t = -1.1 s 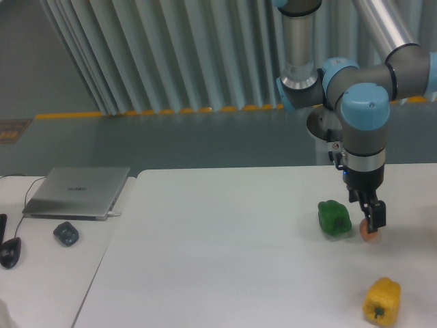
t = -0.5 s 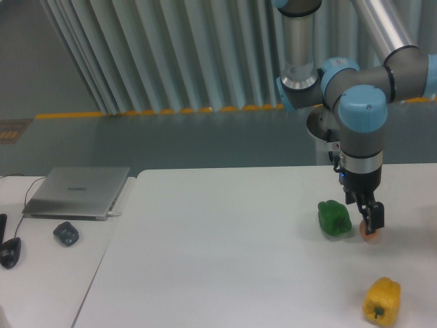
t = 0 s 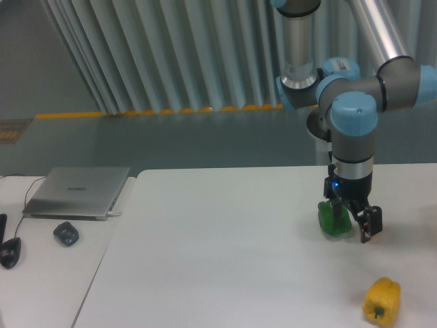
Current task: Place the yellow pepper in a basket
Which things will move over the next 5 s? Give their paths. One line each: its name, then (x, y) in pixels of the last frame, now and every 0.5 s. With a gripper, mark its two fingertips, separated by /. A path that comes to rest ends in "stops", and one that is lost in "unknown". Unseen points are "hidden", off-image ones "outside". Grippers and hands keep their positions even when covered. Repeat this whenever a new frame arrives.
yellow bell pepper: (382, 301) (382, 301) (382, 301) (382, 301) (382, 301) (381, 302) (380, 275) (379, 247) (397, 221) hidden hidden
gripper: (366, 238)/(340, 215) (373, 250)/(337, 235) (393, 269)/(352, 259) (408, 286)/(365, 277) (405, 300)/(363, 290) (400, 303)/(371, 295) (388, 294)/(372, 289) (387, 258)/(374, 249) (394, 216)/(387, 204) outside outside

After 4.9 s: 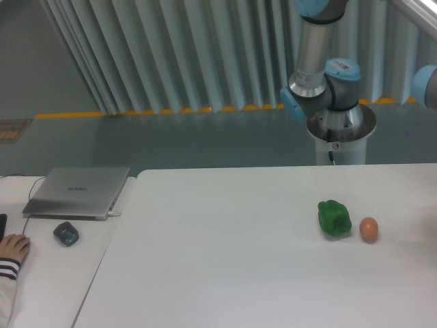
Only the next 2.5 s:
gripper: outside outside outside outside outside/(436, 201) (403, 218)/(391, 187)

